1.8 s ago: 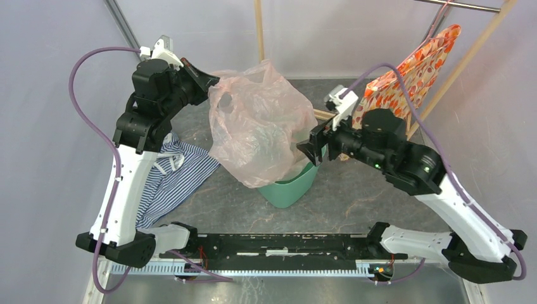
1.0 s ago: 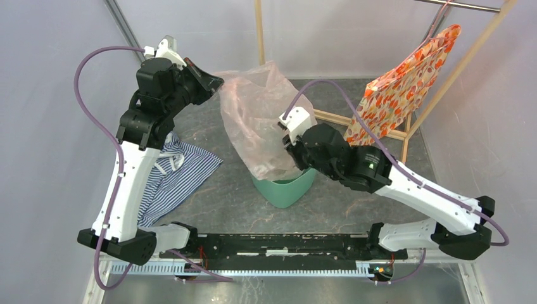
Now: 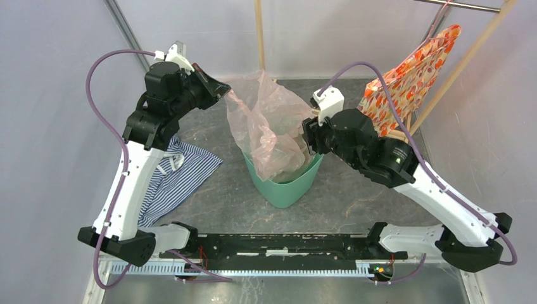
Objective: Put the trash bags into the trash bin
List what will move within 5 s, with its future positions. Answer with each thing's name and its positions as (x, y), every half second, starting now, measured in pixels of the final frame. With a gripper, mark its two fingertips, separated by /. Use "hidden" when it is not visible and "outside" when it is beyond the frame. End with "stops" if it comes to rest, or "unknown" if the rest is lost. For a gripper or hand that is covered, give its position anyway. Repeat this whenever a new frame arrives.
pink translucent trash bag: (270, 124) (270, 125) (270, 126) (270, 127) (267, 128) (270, 137) (274, 139) (275, 140) (268, 141) (256, 145) (257, 144)
green trash bin: (283, 164) (283, 164) (284, 164) (284, 164) (284, 164) (282, 164) (283, 164) (280, 163) (273, 162) (262, 163) (262, 163)
robot's left gripper: (230, 87)/(230, 87) (229, 87)/(229, 87) (230, 90)/(230, 90) (231, 90)/(231, 90) (233, 92)/(233, 92) (245, 118)/(245, 118) (243, 127)/(243, 127) (244, 126)/(244, 126) (244, 124)/(244, 124) (236, 123)/(236, 123) (230, 126)/(230, 126)
robot's right gripper: (304, 134)/(320, 125) (299, 128)/(314, 120) (296, 131)/(305, 127) (302, 128)/(320, 120) (299, 126)/(299, 126) (290, 148)/(294, 145) (294, 135)/(314, 124) (316, 152)/(336, 144) (305, 146)/(311, 144) (290, 132)/(307, 123) (312, 128)/(335, 113)

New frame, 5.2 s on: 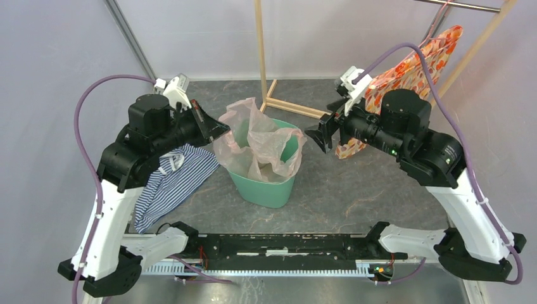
robot's left gripper: (229, 127)/(229, 127) (226, 132)/(226, 132) (210, 137)/(210, 137) (210, 136)/(210, 136) (197, 122)/(197, 122) (208, 135)/(208, 135) (210, 146)/(210, 146) (213, 144)/(213, 144) stops
robot's right gripper: (304, 129)/(324, 106) (256, 145)/(267, 119) (271, 125)/(271, 125) (300, 108)/(300, 108) (304, 107)/(304, 107) (307, 118)/(307, 118) (309, 121)/(310, 120) (300, 117)/(321, 105) (258, 140)/(270, 123) (251, 144)/(258, 133) (250, 147)/(250, 147)

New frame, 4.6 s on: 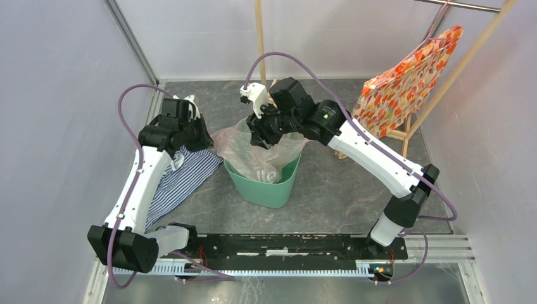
robot's left gripper: (215, 145)/(215, 145) (216, 146)/(216, 146) (218, 154)/(218, 154) (219, 160)/(219, 160) (213, 156)/(213, 156) (215, 158)/(215, 158) (213, 149)/(213, 149) (213, 149)/(213, 149) (213, 151)/(213, 151) (211, 156)/(211, 156) (220, 169)/(220, 169)
robot's right gripper: (251, 142)/(256, 134) (250, 154)/(250, 154) (258, 185)/(258, 185) (265, 192)/(265, 192) (274, 191)/(274, 191) (278, 188)/(279, 186) (292, 165)/(312, 155) (298, 149)/(319, 144) (299, 158)/(303, 157) (301, 164)/(301, 164) (301, 179)/(301, 179)

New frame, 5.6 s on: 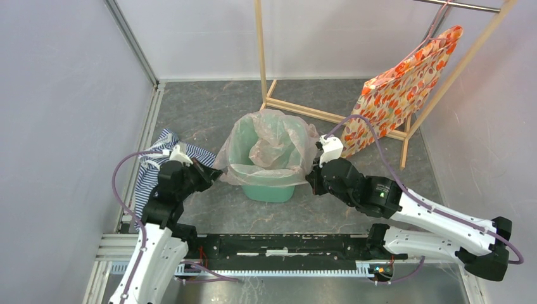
robot's left gripper: (221, 171)/(221, 171) (222, 160)/(222, 160) (228, 143)/(228, 143) (229, 142)/(229, 142) (229, 141)/(229, 141) (230, 140)/(230, 140) (230, 151)/(230, 151) (228, 162)/(228, 162) (223, 168)/(223, 168) (220, 167)/(220, 167) (218, 171)/(218, 171)
robot's right gripper: (307, 176)/(307, 176) (310, 168)/(325, 164) (321, 154)/(337, 153) (313, 167)/(325, 168) (308, 159)/(319, 161) (307, 166)/(316, 168) (314, 166)/(314, 166) (322, 171)/(322, 171) (328, 181)/(328, 181) (336, 178)/(336, 178) (330, 176)/(346, 173)

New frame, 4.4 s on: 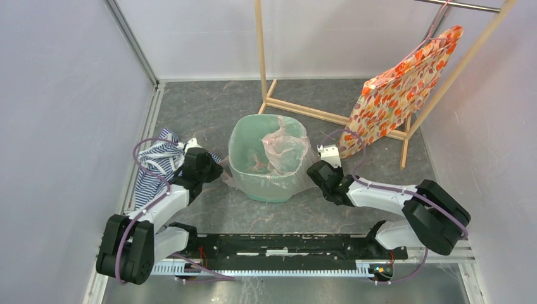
robot's left gripper: (220, 167)/(220, 167) (217, 170)/(217, 170) (213, 170)/(219, 167) (217, 159)/(218, 158) (227, 158)/(227, 158) (229, 163)/(229, 163) (234, 169)/(234, 169) (237, 170)/(237, 170) (233, 172)/(234, 172) stops
robot's right gripper: (336, 178)/(336, 178) (331, 175)/(344, 173) (323, 164)/(344, 160) (304, 134)/(322, 127) (265, 146)/(278, 133) (277, 167)/(293, 149) (260, 165)/(277, 147) (258, 166)/(274, 149) (258, 167)/(274, 150) (262, 166)/(278, 150) (267, 167)/(282, 150)

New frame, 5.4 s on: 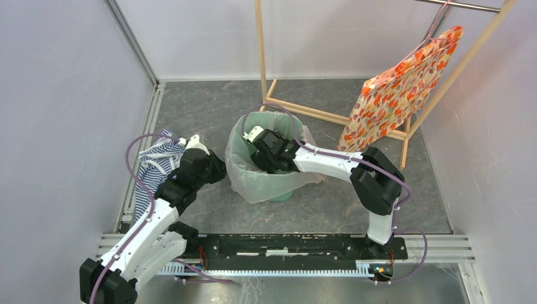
robot's left gripper: (228, 166)/(229, 166) (221, 154)/(224, 154) (222, 143)/(225, 142) (220, 136)/(224, 135) (224, 140)/(228, 140) stops
robot's right gripper: (272, 165)/(286, 149) (278, 165)/(292, 148) (277, 168)/(288, 149) (277, 168)/(286, 149) (277, 168)/(286, 149) (275, 163)/(284, 143) (275, 161)/(285, 142) (274, 159)/(286, 139) (269, 153)/(282, 133) (266, 151)/(280, 132) (261, 142)/(279, 123)

